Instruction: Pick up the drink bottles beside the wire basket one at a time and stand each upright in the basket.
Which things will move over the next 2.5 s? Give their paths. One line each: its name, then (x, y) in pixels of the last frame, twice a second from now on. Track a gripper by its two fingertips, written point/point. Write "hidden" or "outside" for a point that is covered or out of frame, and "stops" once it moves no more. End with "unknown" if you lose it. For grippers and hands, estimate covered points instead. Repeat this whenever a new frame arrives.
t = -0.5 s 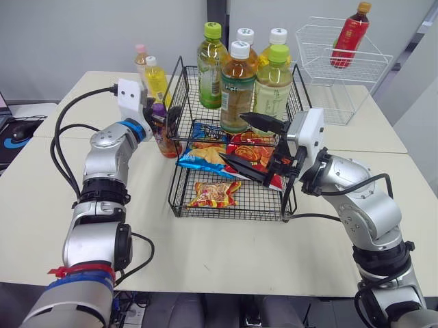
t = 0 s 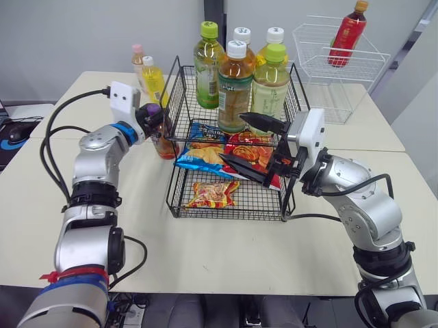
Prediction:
purple-capped drink bottle: (162, 133) (146, 14) (192, 70) (195, 78) (197, 85) (197, 85)
left gripper: (149, 105)/(168, 111) outside (180, 18)/(206, 31) (135, 22)/(165, 30) (96, 49)/(129, 54) (81, 146)/(113, 148)
right gripper: (218, 154)/(239, 115) (225, 130)/(253, 90) (227, 122)/(258, 83) (279, 79)/(318, 52) (321, 63)/(363, 48) (326, 138)/(355, 133)

